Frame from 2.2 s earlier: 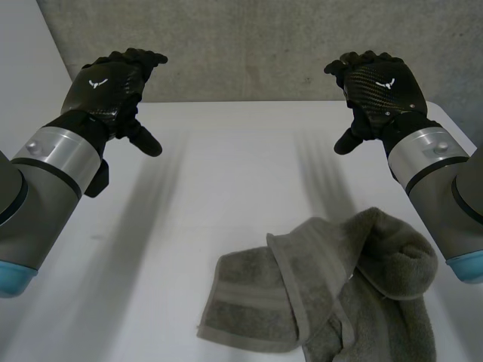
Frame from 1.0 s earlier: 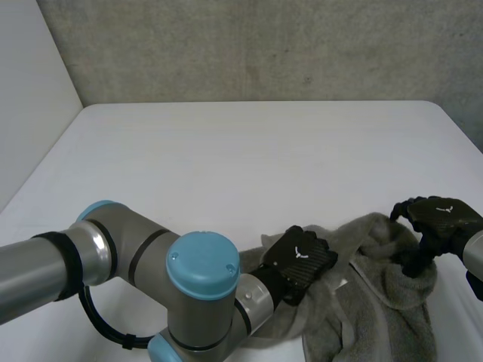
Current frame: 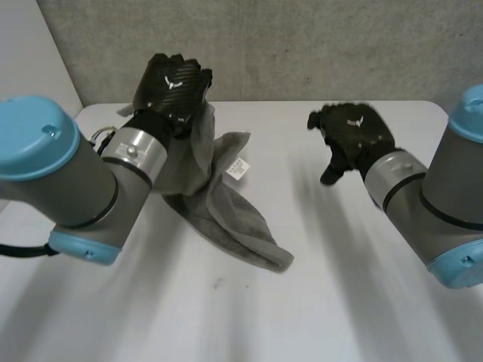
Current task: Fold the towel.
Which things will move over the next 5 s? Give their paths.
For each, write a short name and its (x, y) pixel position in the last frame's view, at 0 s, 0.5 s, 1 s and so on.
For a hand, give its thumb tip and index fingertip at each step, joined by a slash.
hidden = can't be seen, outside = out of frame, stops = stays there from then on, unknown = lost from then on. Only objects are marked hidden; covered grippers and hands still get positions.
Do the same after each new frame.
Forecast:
gray towel: (208, 185) (223, 191) (238, 197) (253, 204) (255, 225) (263, 225) (260, 224) (260, 218) (259, 199) (264, 207) (268, 214)
left robot hand: (196, 117)/(208, 78) (183, 136)/(193, 99) (170, 155)/(179, 120) (156, 173)/(164, 141) (158, 204)/(172, 160) (209, 214)/(239, 154) (258, 255)/(279, 234) (254, 232)/(266, 221) (232, 157)/(243, 136) (206, 177)/(218, 154) (181, 197)/(193, 171)
right robot hand: (325, 181)/(310, 125) (328, 183)/(310, 135) (330, 185)/(311, 144) (332, 187)/(311, 154) (323, 190)/(308, 158) (360, 204)/(343, 146) (383, 264)/(361, 203) (380, 266)/(358, 203) (385, 241)/(365, 178) (379, 237)/(358, 188) (372, 233)/(351, 198)

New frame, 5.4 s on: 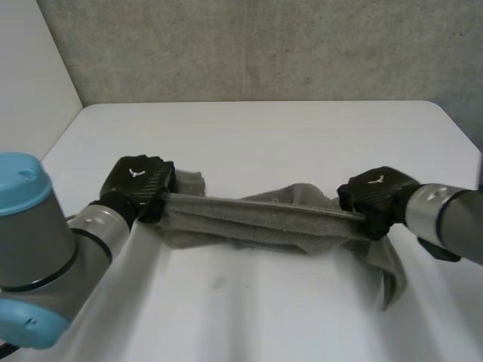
gray towel: (272, 220) (255, 26) (273, 179) (275, 183) (277, 186) (275, 188) stops
left robot hand: (161, 213)/(173, 186) outside (158, 204)/(172, 163) (153, 204)/(167, 163) (147, 205)/(161, 164) (139, 217)/(155, 177) (128, 238)/(149, 199) (135, 247)/(153, 215) (137, 241)/(152, 214) (138, 234)/(150, 213) (140, 230)/(151, 212)
right robot hand: (367, 229)/(346, 206) outside (328, 222)/(307, 192) (355, 239)/(340, 206) (382, 256)/(373, 219) (401, 244)/(393, 225) (413, 238)/(407, 217) (411, 240)/(405, 219) stops

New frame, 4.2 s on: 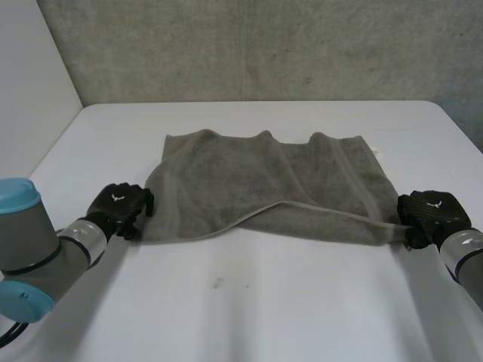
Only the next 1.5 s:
left robot hand: (137, 236)/(149, 213) (139, 233)/(151, 212) (141, 229)/(152, 211) (143, 226)/(152, 210)

